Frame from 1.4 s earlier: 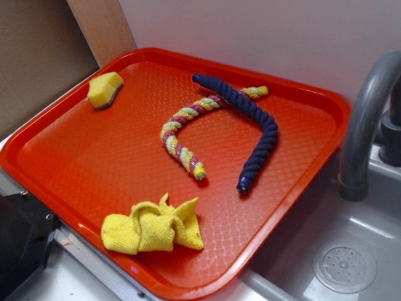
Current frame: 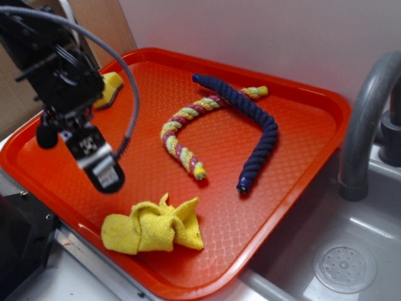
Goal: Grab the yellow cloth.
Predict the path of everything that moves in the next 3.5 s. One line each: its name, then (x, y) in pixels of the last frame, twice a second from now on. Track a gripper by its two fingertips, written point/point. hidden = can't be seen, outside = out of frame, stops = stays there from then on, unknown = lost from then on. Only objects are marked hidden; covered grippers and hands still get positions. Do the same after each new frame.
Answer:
yellow cloth: (154, 228) (154, 229) (154, 235) (134, 235) (53, 168) (4, 81) (3, 19) (13, 16)
black robot gripper: (112, 187)/(109, 152) (145, 236)/(149, 193) (177, 261)/(186, 217) (146, 255)/(155, 227) (66, 171)/(73, 155) outside outside outside

